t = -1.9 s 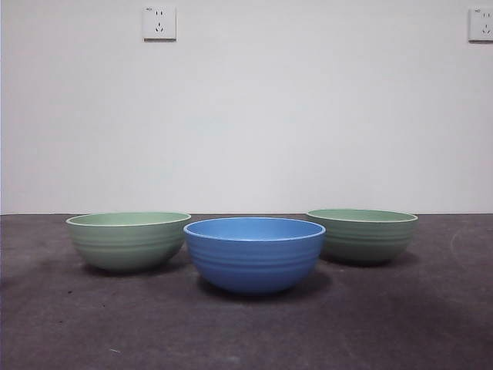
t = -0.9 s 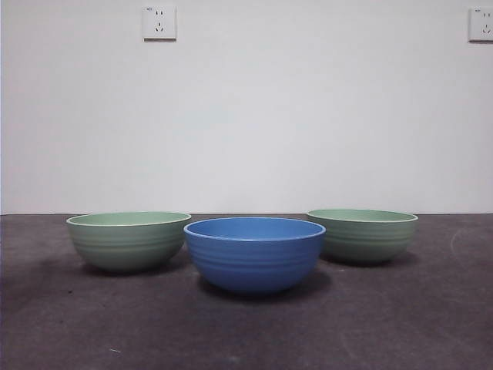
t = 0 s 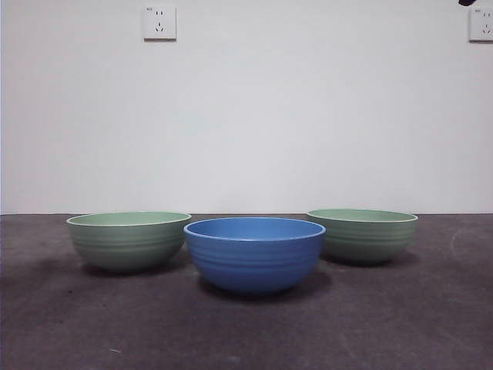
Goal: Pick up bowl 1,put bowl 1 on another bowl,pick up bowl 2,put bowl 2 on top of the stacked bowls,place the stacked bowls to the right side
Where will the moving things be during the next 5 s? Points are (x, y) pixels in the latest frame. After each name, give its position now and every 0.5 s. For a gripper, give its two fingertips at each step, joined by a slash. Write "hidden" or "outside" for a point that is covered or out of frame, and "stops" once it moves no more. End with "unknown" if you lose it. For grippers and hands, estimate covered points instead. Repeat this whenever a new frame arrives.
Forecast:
green bowl: (362, 236) (362, 236) (362, 236) (364, 232) (325, 183) (281, 197) (260, 232) (254, 235) stops
green bowl: (129, 240) (129, 240) (129, 240) (129, 240) (129, 240) (129, 240) (129, 240) (128, 240) (127, 240) (126, 238) (174, 190)
left gripper: outside outside outside outside outside outside (25, 54)/(0, 68) (69, 127)/(23, 141) (101, 216)/(47, 228) (89, 237)/(67, 241) (131, 188)/(125, 191)
right gripper: (463, 5)/(491, 23) (406, 128)/(467, 148) (387, 209)/(435, 224) (399, 232)/(414, 237) (368, 185)/(373, 188) (327, 196)/(333, 199) (297, 222)/(321, 227) (328, 96)/(364, 111) outside outside outside

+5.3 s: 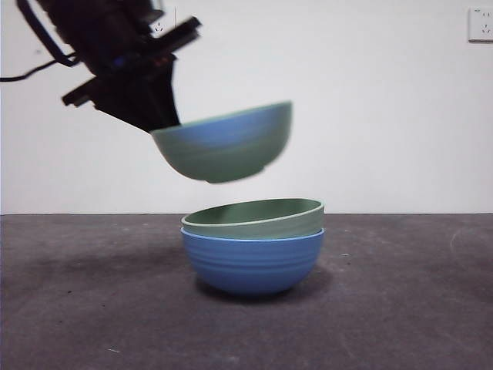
green bowl: (253, 235) (251, 234) (253, 235) (253, 235) (253, 235) (255, 226) (304, 203) (385, 202) (394, 220) stops
green bowl: (223, 143) (247, 210) (251, 220) (251, 220) (251, 220) (254, 210) (305, 187) (386, 188) (394, 206) (391, 208) (389, 209)
blue bowl: (253, 257) (250, 256) (253, 257) (253, 257) (253, 257) (254, 247) (303, 221) (384, 218) (393, 235) stops
left gripper: (180, 139)/(174, 142) (203, 208)/(197, 210) (209, 174)/(186, 182) (197, 127)/(165, 140) outside outside outside outside outside outside outside
right gripper: outside outside outside (345, 77)/(412, 109) (282, 207)/(336, 225) (299, 220)/(322, 234) (346, 199)/(366, 207) (423, 200)/(440, 207) (427, 220)/(450, 232) (427, 187)/(461, 201) outside

